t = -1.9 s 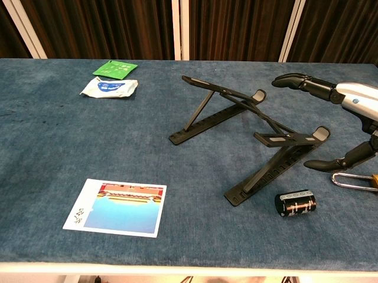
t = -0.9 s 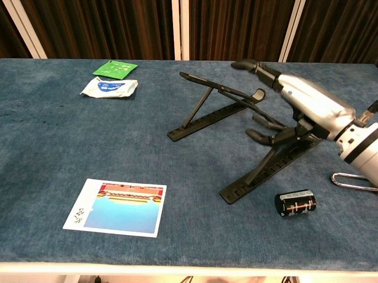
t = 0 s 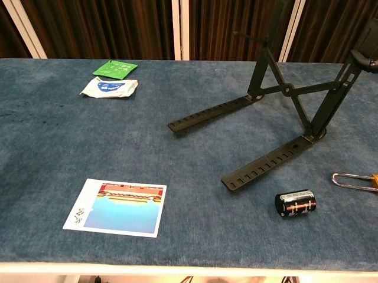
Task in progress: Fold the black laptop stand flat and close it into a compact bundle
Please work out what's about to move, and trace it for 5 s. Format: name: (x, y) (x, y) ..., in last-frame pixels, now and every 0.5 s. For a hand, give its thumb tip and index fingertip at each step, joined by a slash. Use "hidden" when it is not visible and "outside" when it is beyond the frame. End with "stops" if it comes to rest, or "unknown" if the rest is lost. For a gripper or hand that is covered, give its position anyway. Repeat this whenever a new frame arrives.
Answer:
black laptop stand: (282, 105) (282, 107) (282, 108) (282, 108) (282, 107) (282, 106) (282, 106) (282, 106) (277, 106) (267, 113) (256, 130)
right robot hand: (352, 52)/(371, 3) (348, 50)/(367, 1) (266, 53)/(267, 5) (230, 43)/(237, 3) (228, 60)/(239, 24) (223, 72)/(229, 33) (301, 54)/(296, 8) outside (344, 114)/(326, 29) (336, 134)/(309, 46) (329, 149)/(298, 57)

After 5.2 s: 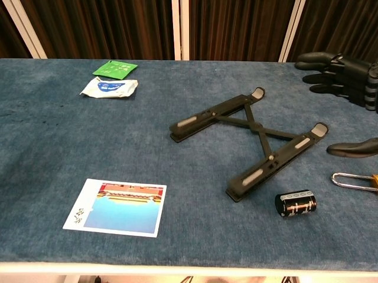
black laptop stand: (252, 139) (252, 140) (252, 140) (252, 140) (215, 130) (204, 129) (204, 129) (204, 129) (204, 129) (206, 129) (206, 135)
left robot hand: outside outside (46, 105)/(82, 40) (44, 116)/(78, 51) (37, 117)/(71, 54) (56, 93)/(81, 40) (109, 101)/(130, 55) (132, 113)/(156, 68) (140, 120)/(163, 76) (144, 123)/(168, 83) (149, 128)/(177, 90)
right robot hand: (328, 150)/(298, 58) (324, 166)/(291, 77) (358, 154)/(322, 90) (325, 145)/(294, 90) (278, 124)/(252, 73) (278, 122)/(245, 64) (284, 140)/(258, 104) (277, 134)/(253, 100) (277, 131)/(254, 99) (273, 136)/(251, 106) (263, 139)/(244, 110)

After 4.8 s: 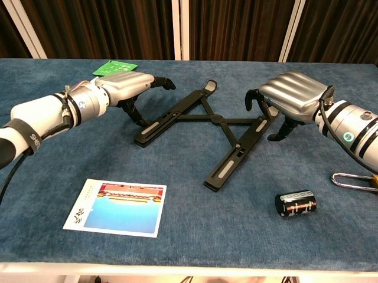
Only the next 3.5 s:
black laptop stand: (209, 131) (201, 140) (200, 149) (201, 152) (201, 152) (201, 152) (201, 144) (199, 145)
left robot hand: (148, 126)/(174, 88) (151, 131)/(181, 94) (165, 142)/(196, 107) (164, 151)/(193, 102) (101, 97)/(123, 37) (80, 103)/(101, 43) (54, 104)/(73, 40) outside
right robot hand: (269, 138)/(249, 109) (255, 140)/(236, 112) (242, 141)/(223, 113) (239, 147)/(213, 110) (242, 169)/(185, 120) (232, 167)/(175, 130) (219, 154)/(185, 133) (236, 133)/(196, 91)

